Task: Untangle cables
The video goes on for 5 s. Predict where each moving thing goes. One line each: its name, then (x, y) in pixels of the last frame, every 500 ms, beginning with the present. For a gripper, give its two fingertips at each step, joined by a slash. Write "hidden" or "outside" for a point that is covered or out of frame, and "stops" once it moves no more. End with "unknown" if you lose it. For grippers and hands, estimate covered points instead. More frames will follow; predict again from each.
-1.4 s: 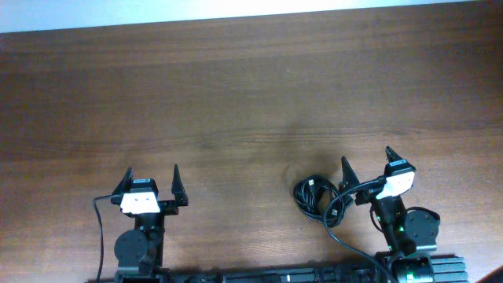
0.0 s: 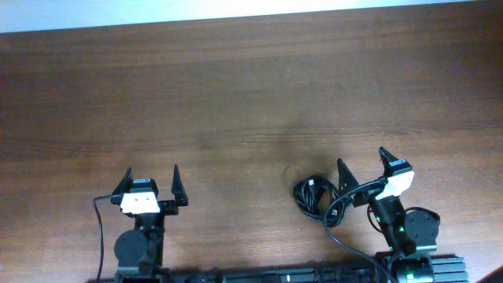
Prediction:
robot's left gripper: (133, 168)/(176, 165) (133, 168)/(176, 165) (133, 168)/(176, 165) (127, 158)/(172, 157) (123, 129)/(170, 132) (154, 117)/(196, 131) (160, 116)/(201, 133) (166, 114)/(205, 133) (166, 108)/(206, 127) (167, 107)/(206, 126) (166, 102)/(206, 122)
robot's right gripper: (340, 160)/(378, 149) (340, 160)/(377, 149) (340, 160)/(377, 149) (340, 160)/(377, 149) (340, 160)/(377, 149) (342, 156)/(381, 145) (349, 167)/(384, 161) (353, 162)/(389, 164) (339, 167)/(375, 180) (337, 177)/(374, 187) (332, 188)/(367, 199)

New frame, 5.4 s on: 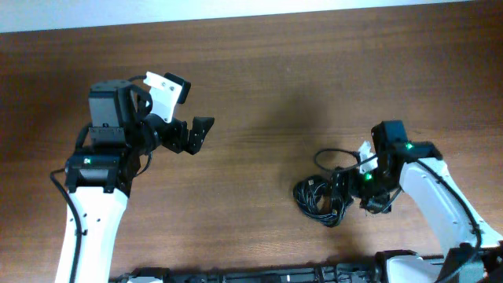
black cable bundle: (321, 200) (320, 198) (313, 188) (299, 153) (289, 114) (279, 114) (277, 116) (274, 111) (260, 96) (244, 79) (271, 91)
robot's left gripper: (177, 102)/(213, 120) (180, 100)/(215, 119) (180, 100)/(216, 119) (192, 99)/(224, 121) (211, 84)/(237, 112) (242, 84)/(267, 109) (245, 90)/(265, 102) (264, 100)/(264, 101) (233, 76)/(234, 76) (231, 71)/(232, 71) (263, 85)/(264, 86)
robot's right gripper: (325, 195)/(358, 206) (327, 208)/(348, 217) (332, 198)/(333, 199) (303, 152)/(303, 152) (302, 119)/(302, 119) (290, 114)/(290, 114) (290, 119)/(290, 119) (291, 119)/(289, 114) (311, 101)/(314, 99) (344, 99)/(368, 114) (344, 102)/(380, 90)

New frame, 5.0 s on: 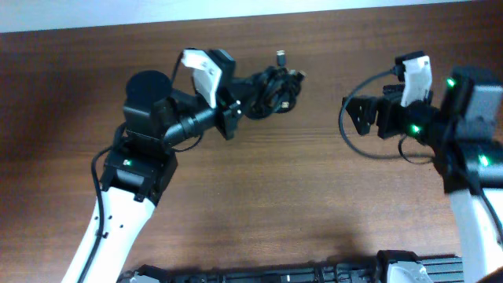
black cable bundle: (271, 91) (300, 100) (340, 112) (317, 83) (303, 72) (289, 68) (299, 76) (313, 86) (322, 93) (330, 93) (339, 93)
robot's left gripper: (263, 85)/(264, 86) (289, 101)/(290, 102) (327, 117)/(328, 118) (303, 79)/(304, 80) (286, 72)/(287, 72) (284, 72)/(285, 73) (284, 71)/(285, 72) (294, 78)/(294, 78) (310, 90)/(310, 90) (323, 99)/(323, 99) (292, 80)/(313, 101)
robot's right gripper: (344, 102)/(380, 90) (332, 133)/(342, 123) (334, 134)/(335, 133) (334, 144)/(334, 144) (330, 147)/(342, 149) (333, 144)/(348, 145) (336, 127)/(349, 131) (335, 118)/(349, 119) (336, 110)/(351, 109) (341, 108)/(341, 108) (345, 103)/(346, 103)

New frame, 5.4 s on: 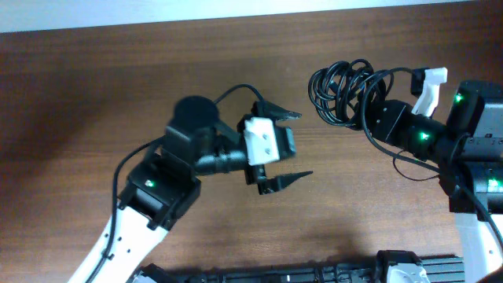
black cable bundle: (345, 93) (349, 94) (354, 96) (349, 105) (345, 113) (342, 120) (341, 117) (339, 111) (335, 105) (330, 98) (324, 95)
robot's left gripper: (301, 118)/(311, 172) (335, 117)/(336, 146) (347, 139)/(344, 161) (354, 133)/(350, 165) (348, 142)/(345, 158) (342, 142)/(342, 147) (333, 124)/(333, 124) (305, 98)/(305, 98) (279, 86)/(279, 86) (256, 85)/(256, 85) (241, 98)/(252, 99)
robot's right gripper: (358, 108)/(358, 108) (359, 110)/(359, 110) (363, 111)/(363, 112) (357, 130)/(357, 130) (354, 135)/(354, 135) (355, 138)/(356, 138) (355, 138)/(355, 138) (352, 139)/(352, 139) (353, 120)/(354, 120) (355, 107)/(355, 107) (359, 94)/(359, 94)

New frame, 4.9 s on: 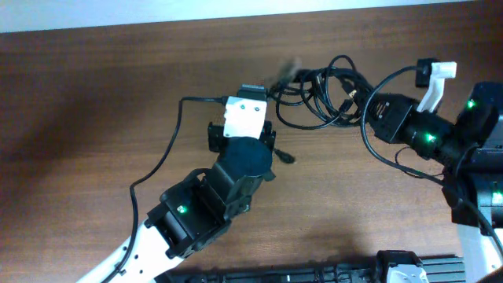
black cable bundle: (323, 95) (330, 94) (334, 94) (329, 98) (323, 102) (320, 102) (321, 96) (322, 95) (322, 105) (315, 120) (312, 135)
robot's left gripper: (247, 97)/(252, 97) (226, 97)/(249, 100) (272, 108)/(312, 130) (324, 148)/(337, 187) (341, 150)/(340, 193) (337, 135)/(340, 171) (329, 122)/(339, 168) (329, 153)/(332, 197) (290, 128)/(305, 167) (262, 109)/(285, 150) (280, 115)/(299, 159)
robot's right gripper: (357, 97)/(358, 97) (366, 90)/(366, 90) (362, 91)/(362, 91) (361, 89)/(361, 89) (352, 96)/(352, 96) (349, 99)/(349, 99) (348, 98)/(348, 98) (356, 84)/(356, 84) (352, 99)/(353, 99) (340, 114)/(340, 113) (335, 125)/(335, 124)

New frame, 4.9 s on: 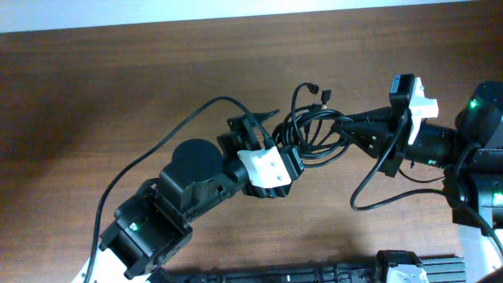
black cable bundle: (311, 134) (314, 141) (310, 119) (303, 103) (310, 116) (307, 110) (304, 105) (312, 115) (326, 136) (323, 131) (320, 127)
robot's left gripper: (279, 112)/(300, 161) (290, 133)/(292, 137) (280, 111)/(282, 115) (270, 103)/(273, 106) (288, 118)/(291, 122) (299, 132)/(301, 136) (274, 105)/(277, 108) (292, 122)/(294, 126) (309, 142)/(311, 146) (313, 148)/(314, 152) (286, 121)/(287, 125)
robot's right gripper: (335, 123)/(335, 123) (334, 127)/(335, 126) (330, 131)/(348, 100) (337, 112)/(360, 96) (342, 104)/(368, 94) (356, 92)/(388, 89) (351, 107)/(384, 103) (344, 104)/(375, 91) (346, 99)/(378, 84) (370, 89)/(406, 87) (370, 111)/(407, 112)

